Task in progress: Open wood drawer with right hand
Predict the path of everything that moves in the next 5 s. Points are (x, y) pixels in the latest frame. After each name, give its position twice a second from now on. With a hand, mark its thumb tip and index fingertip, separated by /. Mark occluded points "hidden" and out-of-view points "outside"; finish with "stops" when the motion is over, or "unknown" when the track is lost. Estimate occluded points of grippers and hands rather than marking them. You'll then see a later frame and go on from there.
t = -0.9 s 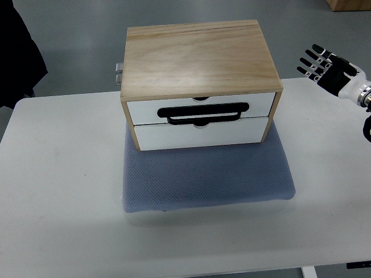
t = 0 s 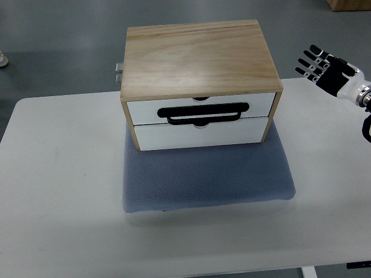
right robot hand: (329, 57)/(311, 46) (333, 55)/(314, 43) (336, 59)/(317, 45) (337, 55)/(319, 27) (339, 50)/(321, 5) (276, 74)/(242, 15) (223, 124)/(177, 73) (226, 147)/(181, 103) (229, 146)/(187, 103) (231, 145)/(192, 105) (230, 150)/(193, 109)

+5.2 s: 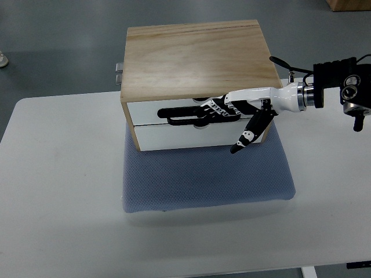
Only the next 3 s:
white-fronted wooden drawer with black handle: (201, 109) (202, 119) (203, 123) (204, 127) stops
right robot hand: (231, 152)/(194, 111) (237, 170)/(193, 129) (241, 176)/(194, 133) (245, 182)/(196, 138) (263, 144)/(216, 96) (299, 58)/(264, 10) (321, 56)/(303, 35)

